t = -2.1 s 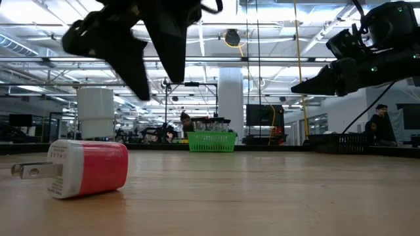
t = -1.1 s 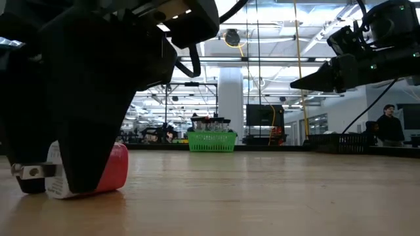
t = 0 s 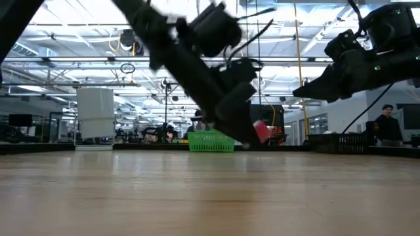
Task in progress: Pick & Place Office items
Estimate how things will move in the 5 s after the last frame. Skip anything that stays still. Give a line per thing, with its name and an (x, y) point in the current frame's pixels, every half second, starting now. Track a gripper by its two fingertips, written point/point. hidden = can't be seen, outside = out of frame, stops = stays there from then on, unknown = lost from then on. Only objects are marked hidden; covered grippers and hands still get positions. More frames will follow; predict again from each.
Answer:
red and white USB charger: (259, 132) (264, 108) (268, 97) (270, 89) (268, 83) (273, 68) (288, 74) (309, 88) (324, 105) (337, 122) hidden
robot's left gripper: (252, 142)/(258, 143) (264, 122)/(264, 117) (270, 105)/(270, 99) (272, 99)/(272, 92) (271, 104)/(272, 90) (246, 106)/(248, 95) (235, 105)/(236, 97) (229, 104)/(229, 104) (229, 106)/(230, 106) stops
robot's right gripper: (292, 92)/(292, 92) (283, 81)/(282, 90) (266, 80)/(265, 92) (259, 79)/(258, 88) (259, 76)/(258, 81) (263, 56)/(262, 62) (277, 65)/(280, 67) (302, 83)/(308, 83) (313, 113)/(319, 111) (329, 132)/(336, 129) (331, 133)/(340, 129)

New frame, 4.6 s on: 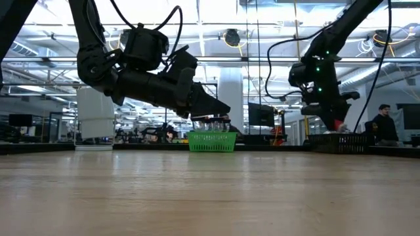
robot's left gripper: (229, 109)/(229, 109) (229, 109)/(230, 108) (231, 104)/(231, 104) (205, 98)/(205, 98) (203, 101)/(203, 100) (203, 103)/(203, 103) (206, 102)/(206, 102) (206, 104)/(206, 103) stops
robot's right gripper: (332, 133)/(338, 130) (331, 133)/(340, 128) (315, 116)/(316, 115) (306, 106)/(306, 106) (320, 99)/(320, 99) (392, 107)/(396, 109) outside outside outside outside outside

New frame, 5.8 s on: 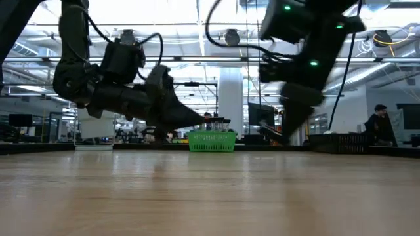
slim black rectangular item: (274, 134) (238, 101) (232, 81) (232, 73) (232, 68) (229, 58) hidden hidden hidden hidden hidden
robot's left gripper: (202, 121)/(202, 120) (208, 96)/(207, 81) (229, 93)/(233, 79) (241, 71)/(241, 52) (246, 62)/(246, 52) (244, 55)/(243, 45) (205, 52)/(204, 40) (82, 58)/(82, 41) outside outside outside
robot's right gripper: (294, 145)/(296, 141) (240, 112)/(242, 118) (233, 86)/(233, 94) (232, 77)/(231, 86) (232, 71)/(230, 81) (247, 71)/(246, 85) (305, 110)/(305, 111) (307, 102)/(307, 103) (308, 98)/(308, 98) stops

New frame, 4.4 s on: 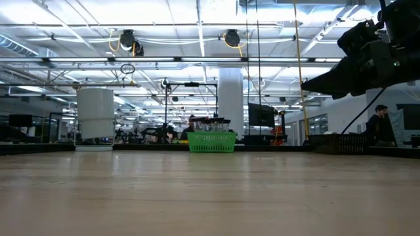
robot's left gripper: outside outside outside outside outside outside outside (179, 57)/(179, 56) (154, 72)/(154, 72) (127, 71)/(127, 71) (116, 68)/(116, 68)
robot's right gripper: (308, 98)/(308, 98) (308, 97)/(308, 97) (308, 97)/(308, 97) (308, 97)/(308, 97) (308, 97)/(308, 97) (308, 98)/(308, 98) (308, 98)/(308, 98) (310, 95)/(310, 95) (310, 103)/(310, 103) (318, 83)/(318, 83) (321, 73)/(321, 73)

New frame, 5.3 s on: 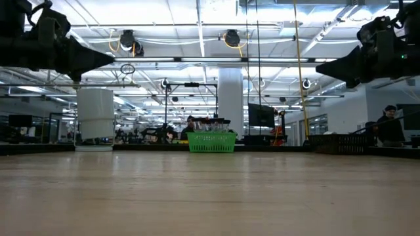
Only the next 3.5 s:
robot's left gripper: (114, 60)/(114, 59) (112, 70)/(112, 69) (112, 70)/(112, 68) stops

